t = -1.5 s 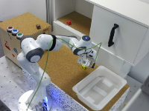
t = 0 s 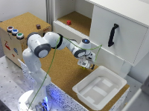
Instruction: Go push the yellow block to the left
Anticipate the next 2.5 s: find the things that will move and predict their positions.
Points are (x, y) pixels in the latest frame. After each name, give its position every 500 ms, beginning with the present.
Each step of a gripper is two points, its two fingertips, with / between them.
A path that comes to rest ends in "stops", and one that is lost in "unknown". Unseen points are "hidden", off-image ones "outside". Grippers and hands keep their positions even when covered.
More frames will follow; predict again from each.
gripper: (86, 64)/(86, 64) (85, 63)/(85, 63) (87, 63)/(87, 63) (86, 64)/(86, 64) (85, 65)/(85, 65) (83, 63)/(83, 63)

